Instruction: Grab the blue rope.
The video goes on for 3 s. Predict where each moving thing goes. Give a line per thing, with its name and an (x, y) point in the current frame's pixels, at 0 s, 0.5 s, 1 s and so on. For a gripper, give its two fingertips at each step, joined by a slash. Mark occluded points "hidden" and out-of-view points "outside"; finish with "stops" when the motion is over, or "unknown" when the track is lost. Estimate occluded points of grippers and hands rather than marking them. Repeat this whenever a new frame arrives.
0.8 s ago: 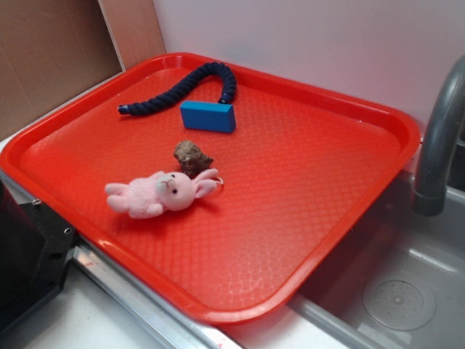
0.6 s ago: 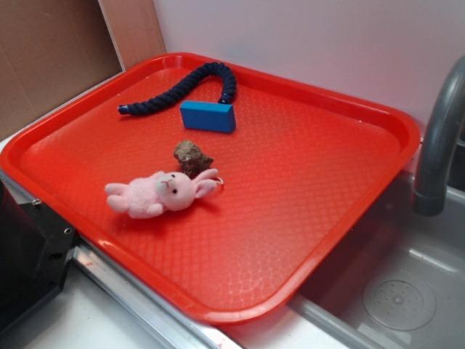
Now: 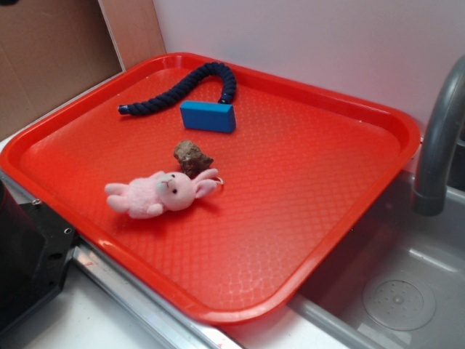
robot's right gripper: outside outside/(12, 18) (60, 42)/(104, 52) (110, 67)/(151, 74) (144, 94)/(183, 100) (173, 96)/(203, 101) (174, 98)/(189, 102)

